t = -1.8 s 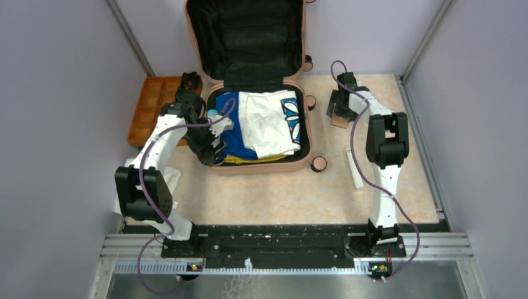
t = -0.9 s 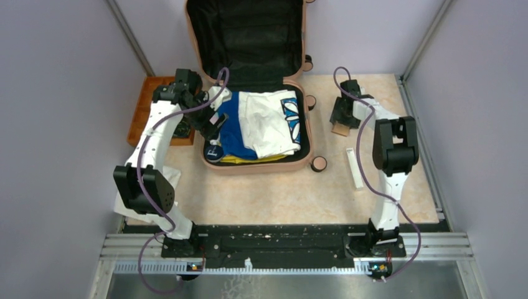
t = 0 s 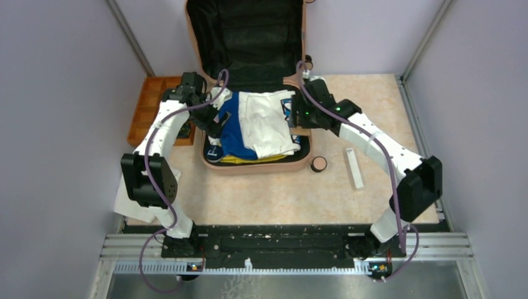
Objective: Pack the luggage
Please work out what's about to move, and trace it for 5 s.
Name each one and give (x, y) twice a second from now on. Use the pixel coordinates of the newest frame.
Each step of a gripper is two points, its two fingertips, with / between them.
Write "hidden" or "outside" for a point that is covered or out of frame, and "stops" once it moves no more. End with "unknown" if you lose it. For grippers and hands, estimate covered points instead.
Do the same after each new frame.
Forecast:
tan square box: (300, 127) (259, 135) (226, 140) stops
long white box: (354, 168) (354, 168) (354, 168) hidden hidden (354, 168) (353, 167) (349, 151) (317, 106) (304, 117) (301, 124)
robot's left gripper: (204, 124)/(220, 137) (192, 122)/(210, 132) (182, 123)/(202, 131) (182, 123)/(201, 131) (203, 129)/(219, 139) (220, 132)/(234, 144) (215, 104)/(232, 117) (211, 104)/(229, 117) (207, 104)/(225, 116) stops
robot's right gripper: (291, 122)/(308, 122) (235, 137)/(250, 133) (215, 139)/(230, 134) (212, 142)/(234, 135) (280, 105)/(305, 107) (344, 160)/(368, 169) (348, 170)/(359, 173) (352, 162)/(354, 162) (316, 102)/(317, 102) (303, 119)/(304, 119) (298, 129)/(307, 129)

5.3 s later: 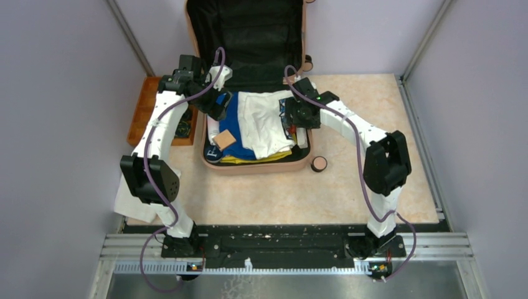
long white box: (300, 128) (301, 128) (301, 128) (301, 128) (302, 128) (307, 128) (309, 128) stops
robot's left gripper: (207, 105)/(224, 117) (206, 105)/(224, 117) (203, 105)/(222, 116) (189, 113)/(205, 118) (200, 118)/(206, 120) (204, 118)/(210, 120) (197, 73)/(217, 79) (192, 58)/(214, 61) (194, 54)/(215, 56) (204, 47)/(204, 47) (204, 47)/(204, 47)
robot's right gripper: (289, 127)/(308, 127) (305, 118)/(319, 120) (321, 143)/(342, 147) (310, 116)/(319, 118) (306, 114)/(308, 115) (311, 115)/(312, 115) (314, 115)/(315, 115) (314, 115)/(315, 116) (315, 118)/(316, 118) (310, 117)/(321, 121) (309, 55)/(324, 57)

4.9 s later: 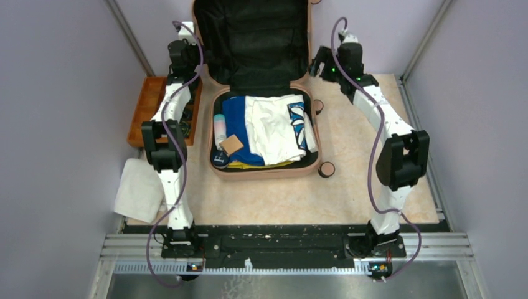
pink hard-shell suitcase: (260, 91) (260, 91) (260, 91) (263, 92) (265, 96) (267, 102) (269, 118) (267, 138) (267, 161) (262, 175) (260, 178)
tan square box: (232, 145) (232, 145) (232, 145) (231, 147) (231, 155) (232, 169) (228, 185) (227, 193) (225, 200) (223, 206) (223, 206)
long white box: (310, 132) (310, 132) (310, 132) (310, 137) (312, 147) (315, 160) (315, 182) (315, 194) (316, 210) stops
dark blue round tin: (220, 159) (220, 159) (220, 159) (219, 161) (218, 169) (219, 183) (214, 199) (212, 207) (209, 213) (208, 219) (208, 219)
robot's left gripper: (204, 47)/(204, 47) (204, 48)/(204, 48) (204, 48)/(204, 48) (207, 46)/(207, 46) (211, 49)/(211, 49) (212, 58)/(212, 58) (215, 75)/(215, 75) (209, 97)/(209, 97) (209, 122)/(210, 123) (210, 136)/(211, 137) (207, 173)/(207, 185)
robot's right gripper: (309, 69)/(326, 74) (304, 65)/(317, 66) (304, 41)/(312, 41) (310, 44)/(310, 44) (315, 49)/(315, 49) (317, 56)/(318, 55) (326, 76)/(327, 76) (330, 105)/(331, 105) (337, 134)/(340, 133) (322, 153)/(327, 149) (330, 171)/(343, 160)

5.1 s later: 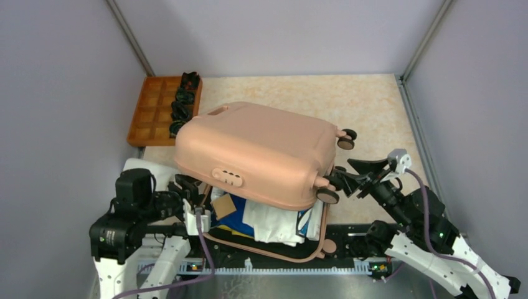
pink hard-shell suitcase: (259, 178) (262, 183) (265, 188) (265, 188) (268, 181) (278, 161) (288, 144) (297, 136) (301, 133) stops
robot's left gripper: (205, 177)/(205, 193) (211, 162)/(214, 186) (222, 171)/(219, 196) (208, 124)/(215, 148) (178, 144)/(193, 156) (179, 140)/(193, 152) (218, 142)/(227, 156) (217, 130)/(227, 146) (222, 141)/(229, 154) (231, 140)/(239, 155) (235, 142)/(239, 163)
robot's right gripper: (334, 168)/(347, 159) (344, 161)/(357, 157) (327, 164)/(344, 170) (329, 182)/(347, 195) (319, 199)/(336, 210) (310, 158)/(318, 175) (314, 80)/(323, 97) (350, 65)/(368, 80) (377, 106)/(391, 125) (365, 124)/(376, 142) (346, 147)/(354, 164)

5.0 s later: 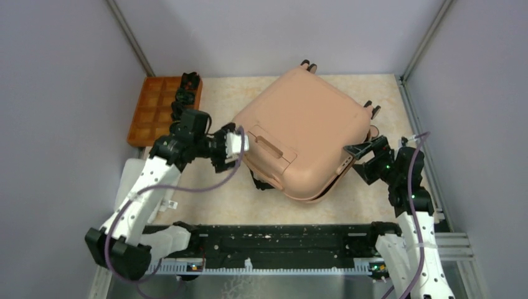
robot's left gripper: (237, 143)/(240, 165) (259, 176)/(249, 190) (261, 166)/(255, 177) (258, 165)/(257, 167) (261, 161)/(261, 164) (261, 158)/(261, 163) (260, 153)/(261, 159) (261, 146)/(263, 152) stops
robot's right gripper: (345, 147)/(353, 164) (338, 143)/(345, 161) (338, 141)/(346, 159) (340, 125)/(347, 141) (340, 126)/(349, 139) (341, 136)/(348, 138) (336, 148)/(342, 146) (331, 157)/(338, 152) (313, 165)/(318, 164) (293, 164)/(296, 166) (302, 159)/(302, 160)

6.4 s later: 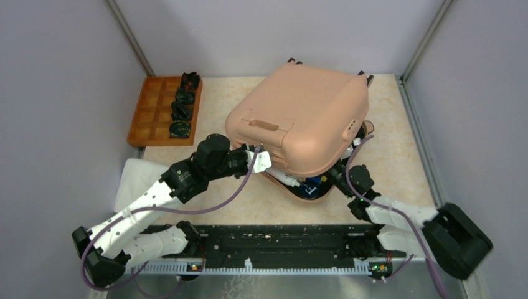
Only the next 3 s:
robot's left gripper: (260, 154)/(261, 160) (260, 154)/(261, 160) (259, 168)/(259, 174) (259, 165)/(259, 189) (239, 155)/(246, 182) (205, 126)/(216, 138) (216, 119)/(228, 131)
robot's right gripper: (297, 151)/(297, 152) (315, 178)/(317, 179) (366, 152)/(367, 153) (363, 102)/(373, 110) (370, 88)/(379, 99) (376, 100)/(387, 115) (391, 85)/(401, 105)

